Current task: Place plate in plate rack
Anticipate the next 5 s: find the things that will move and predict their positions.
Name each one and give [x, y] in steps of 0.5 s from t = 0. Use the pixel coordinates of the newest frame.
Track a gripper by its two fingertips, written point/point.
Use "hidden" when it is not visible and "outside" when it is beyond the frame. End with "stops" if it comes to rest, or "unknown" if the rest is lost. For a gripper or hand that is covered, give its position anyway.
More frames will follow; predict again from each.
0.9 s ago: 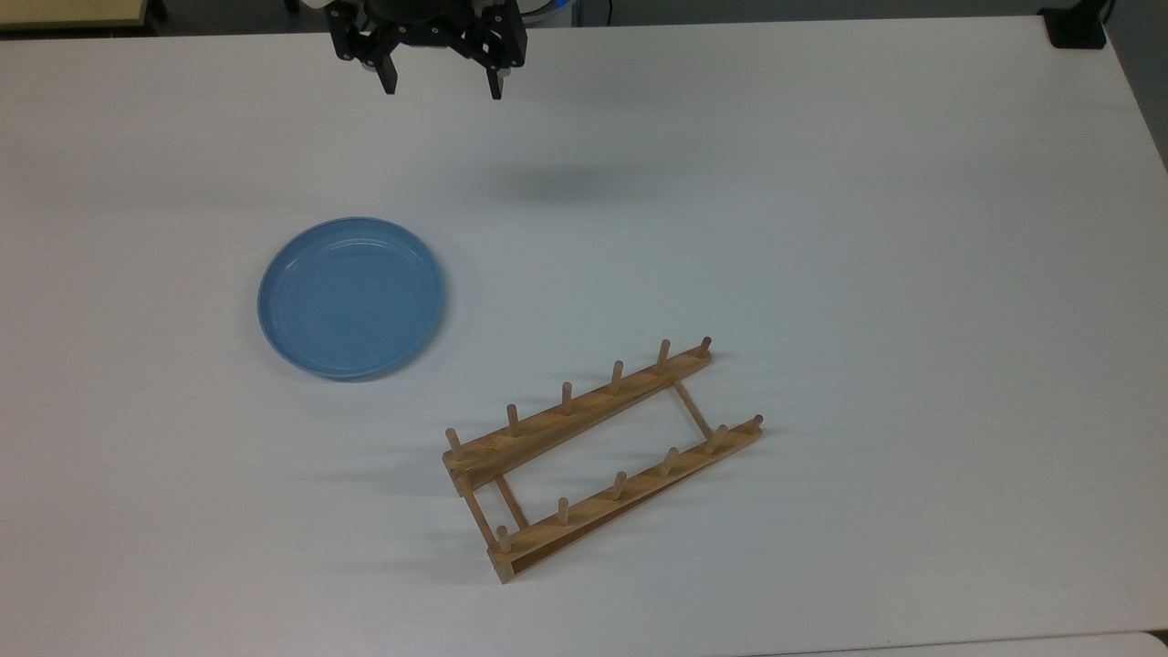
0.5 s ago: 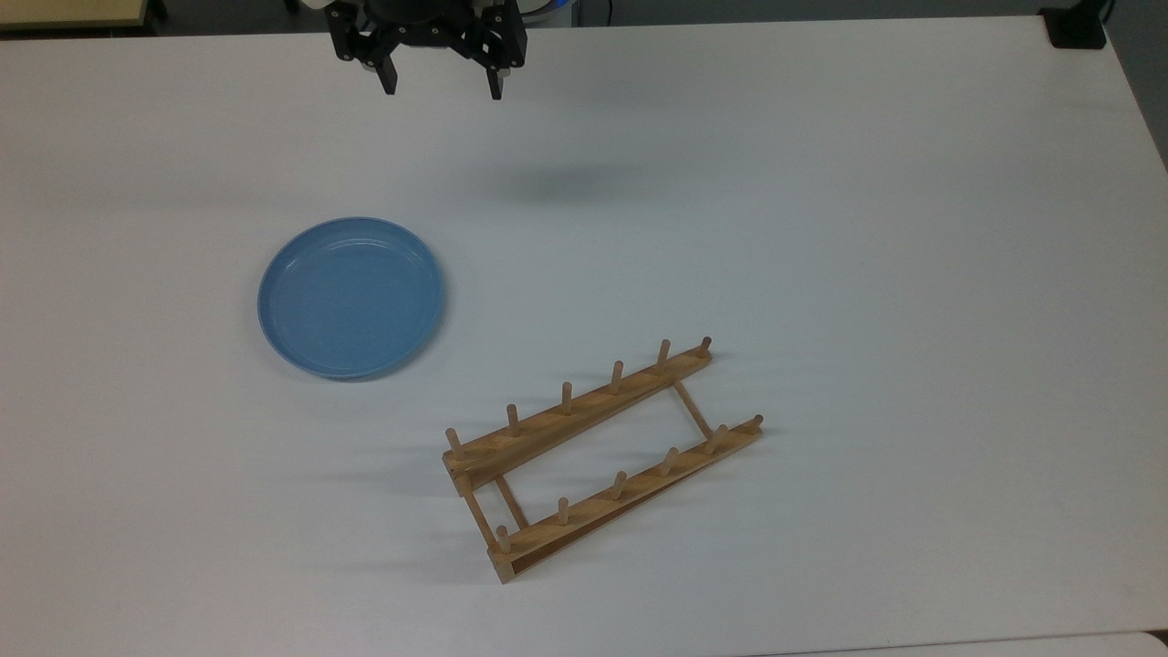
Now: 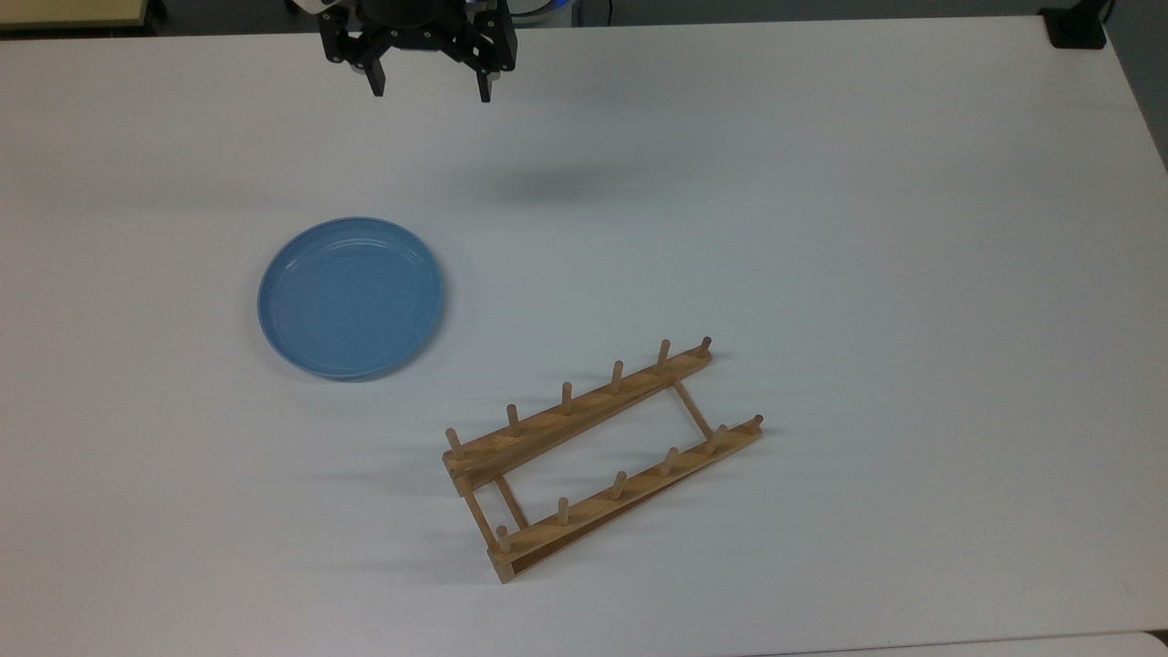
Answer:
blue plate: [352, 299] [352, 299] [352, 299] [352, 299] [352, 299] [352, 299] [350, 300] [348, 303] [343, 309] [318, 307] [301, 303]
gripper: [385, 89]/[482, 95] [334, 112]/[431, 112] [216, 202]/[302, 206] [189, 248]/[259, 251] [235, 278]/[283, 279] [239, 298]/[274, 299] [251, 301]/[271, 301] [257, 303]/[274, 303] [258, 306]/[265, 306] [220, 300]/[225, 300] [167, 272]/[173, 272]

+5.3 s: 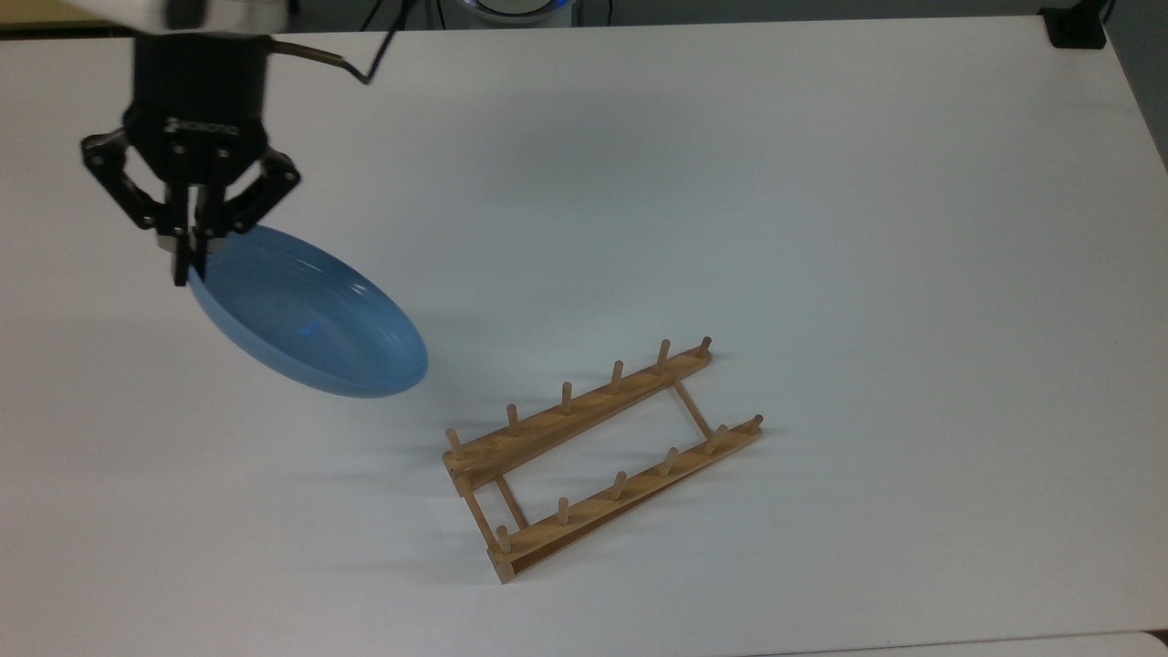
blue plate: [307, 310] [410, 343] [484, 368] [515, 378] [527, 394] [542, 404] [532, 399] stops
gripper: [181, 280]/[188, 280] [308, 299]/[314, 300] [404, 333]/[410, 334] [434, 341]/[439, 342] [468, 371]/[472, 371] [492, 384]/[501, 384] [507, 370]/[572, 383] [557, 354]/[649, 380] [609, 341]/[717, 370] [561, 196]/[659, 227] [461, 77]/[560, 92]

